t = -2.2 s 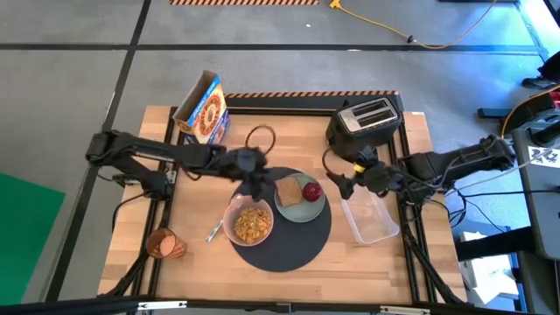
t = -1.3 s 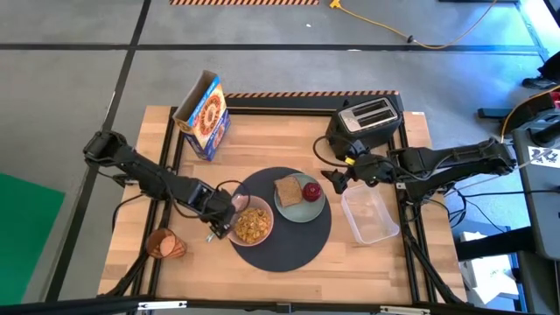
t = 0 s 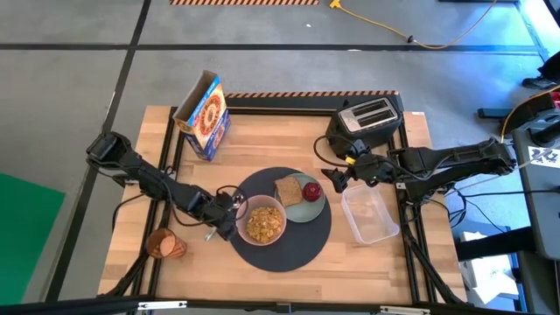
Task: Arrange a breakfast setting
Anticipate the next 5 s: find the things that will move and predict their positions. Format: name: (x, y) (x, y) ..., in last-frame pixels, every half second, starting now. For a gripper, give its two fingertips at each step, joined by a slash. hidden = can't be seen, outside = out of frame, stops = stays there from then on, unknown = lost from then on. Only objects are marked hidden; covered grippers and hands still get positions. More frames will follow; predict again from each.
metal spoon: (223, 218) (222, 216) (222, 215) (221, 213) (233, 209) (239, 209) stops
robot's left gripper: (223, 221)/(229, 227) (227, 219)/(230, 221) (219, 211)/(223, 215) (219, 213)/(223, 215) (233, 211)/(234, 211) (238, 210)/(240, 210) (235, 210)/(240, 210) (227, 206)/(234, 207) (214, 209)/(221, 212) (189, 193)/(192, 201) (167, 203)/(168, 211)
robot's right gripper: (321, 170)/(336, 156) (321, 170)/(336, 156) (322, 170)/(336, 156) (322, 170)/(336, 156) (322, 171)/(336, 156) (322, 171)/(336, 156) (323, 172)/(337, 156) (323, 172)/(337, 156) (315, 164)/(329, 148) (306, 164)/(319, 148) (306, 164)/(319, 149)

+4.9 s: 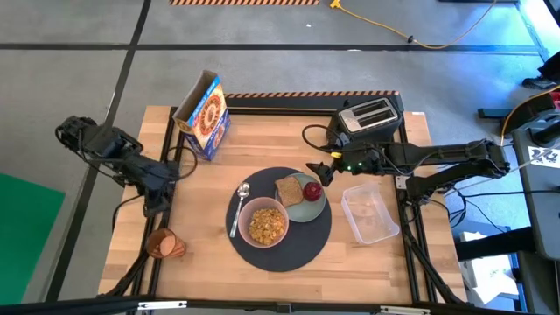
orange translucent cup: (165, 244) (165, 244) (165, 244) (165, 244) (165, 244) (169, 243) (176, 236) (184, 226) (200, 203) (214, 184) (236, 160)
robot's left gripper: (168, 201)/(170, 209) (162, 222)/(162, 231) (164, 228)/(163, 237) (169, 226)/(169, 235) (171, 227)/(172, 236) (174, 229)/(174, 235) (183, 226)/(184, 226) (184, 219)/(184, 219) (196, 195)/(196, 195) (209, 176)/(209, 177) (231, 147)/(231, 147)
robot's right gripper: (306, 164)/(319, 149) (307, 166)/(320, 151) (307, 165)/(320, 151) (307, 166)/(320, 152) (307, 166)/(320, 152) (306, 164)/(320, 151) (301, 150)/(315, 139) (299, 159)/(310, 149) (302, 166)/(314, 154) (317, 155)/(331, 143) (334, 146)/(349, 137)

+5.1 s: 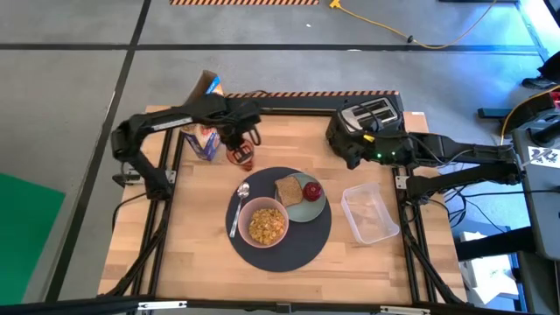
orange translucent cup: (241, 155) (257, 166) (259, 173) (258, 178) stops
clear plastic container: (369, 214) (369, 214) (369, 214) (369, 214) (369, 214) (369, 214) (369, 214) (369, 216) (370, 226) (371, 236) (372, 244)
robot's left gripper: (236, 146)/(236, 147) (254, 157)/(254, 157) (252, 165)/(252, 165) (255, 169)/(255, 170) (254, 167)/(257, 171) (259, 148)/(262, 154) (254, 136)/(258, 143) (255, 142)/(258, 149) (259, 140)/(262, 148) stops
robot's right gripper: (334, 147)/(349, 138) (336, 150)/(352, 142) (336, 150)/(352, 142) (336, 152)/(351, 144) (337, 154)/(352, 146) (362, 183)/(381, 175) (368, 203)/(385, 195) (365, 221)/(381, 215) (377, 246)/(395, 243) (381, 280)/(398, 275) (380, 263)/(397, 257)

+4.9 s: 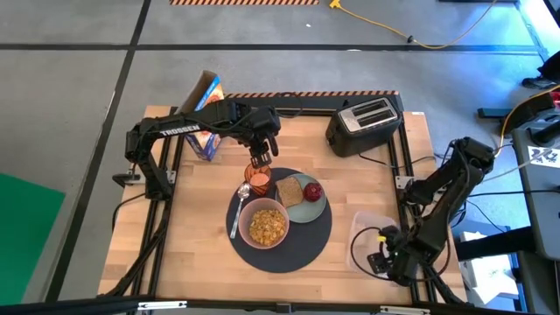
clear plastic container: (372, 244) (370, 243) (369, 244) (382, 249) (393, 254) stops
robot's left gripper: (262, 139)/(264, 147) (257, 131)/(260, 139) (252, 125)/(255, 132) (246, 126)/(249, 134) (246, 125)/(250, 133) (251, 112)/(255, 120) (253, 98)/(255, 108) (245, 138)/(245, 139) (230, 159)/(230, 159) (228, 166)/(228, 166) (221, 169)/(221, 169)
robot's right gripper: (380, 268)/(398, 263) (363, 242)/(380, 236) (337, 233)/(351, 224) (345, 243)/(358, 232) (362, 262)/(374, 249) (340, 238)/(352, 227) (334, 181)/(334, 179) (338, 167)/(338, 167) (362, 150)/(362, 150) (374, 167)/(374, 167) (380, 169)/(380, 169)

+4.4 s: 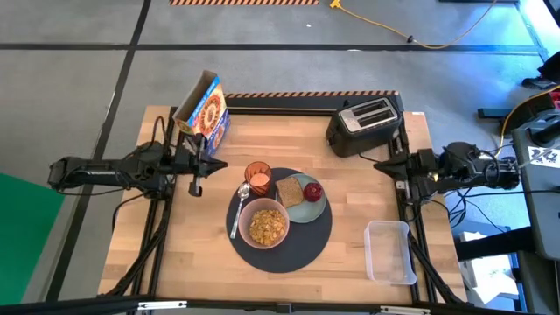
robot's left gripper: (228, 165)/(228, 165) (222, 168)/(222, 168) (222, 174)/(222, 174) (226, 177)/(226, 177) (227, 180)/(227, 180) (227, 174)/(227, 174) (216, 188)/(216, 188) (222, 177)/(222, 177) stops
robot's right gripper: (372, 167)/(372, 167) (383, 166)/(383, 166) (374, 169)/(374, 169) (360, 175)/(360, 175) (355, 179)/(355, 179) (355, 180)/(355, 180) (355, 186)/(355, 186) (354, 188)/(354, 188) stops

